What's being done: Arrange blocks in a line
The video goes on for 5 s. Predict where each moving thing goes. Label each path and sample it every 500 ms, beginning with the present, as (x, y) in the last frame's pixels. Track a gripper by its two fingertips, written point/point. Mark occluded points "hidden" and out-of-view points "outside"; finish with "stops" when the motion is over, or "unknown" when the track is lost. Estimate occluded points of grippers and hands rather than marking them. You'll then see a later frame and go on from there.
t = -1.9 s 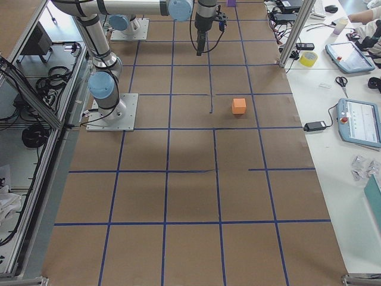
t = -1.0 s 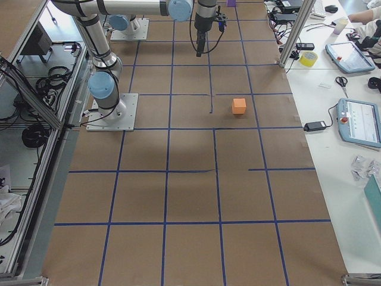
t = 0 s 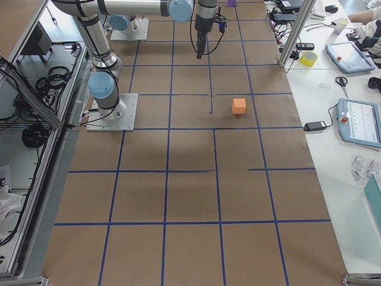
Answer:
orange block: (239, 106) (239, 106) (239, 106) (239, 106) (239, 106) (239, 106) (239, 106) (240, 101) (240, 90) (235, 73) (230, 61)
robot's right gripper: (199, 48)/(199, 59) (208, 52)/(209, 63) (224, 64)/(225, 75) (235, 83)/(236, 94) (239, 95)/(241, 106) (239, 97)/(241, 108) (237, 103)/(239, 113) (238, 103)/(239, 110) (240, 90)/(240, 97) (234, 71)/(234, 77) (228, 58)/(228, 64)

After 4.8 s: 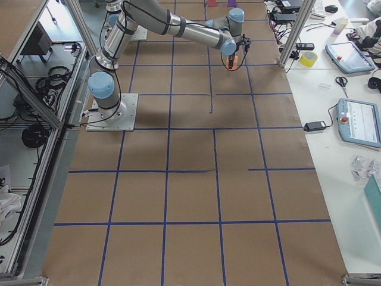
orange block: (232, 62) (228, 59) (225, 57) (225, 58) (225, 58) (225, 58) (225, 58) (225, 58) (225, 58) (225, 58) (228, 51)
robot's left gripper: outside outside outside outside outside/(219, 3) (222, 20)/(225, 28) (226, 42)/(226, 51) (226, 49)/(225, 58) (226, 52)/(225, 61) (226, 55)/(225, 63) (229, 49)/(230, 54)
robot's right gripper: (231, 61)/(230, 67) (225, 57)/(225, 63) (224, 56)/(224, 63) (224, 51)/(224, 61) (231, 45)/(231, 56) (220, 38)/(221, 49) (215, 36)/(216, 46) stops

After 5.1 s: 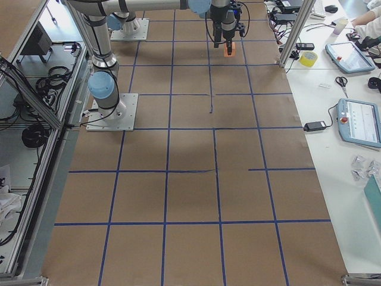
robot's left gripper: (231, 44)/(232, 50) (232, 19)/(235, 24) (227, 2)/(229, 6) outside outside outside/(221, 0) outside outside/(222, 1) (223, 1)/(223, 5) (222, 2)/(222, 6) outside/(223, 3)

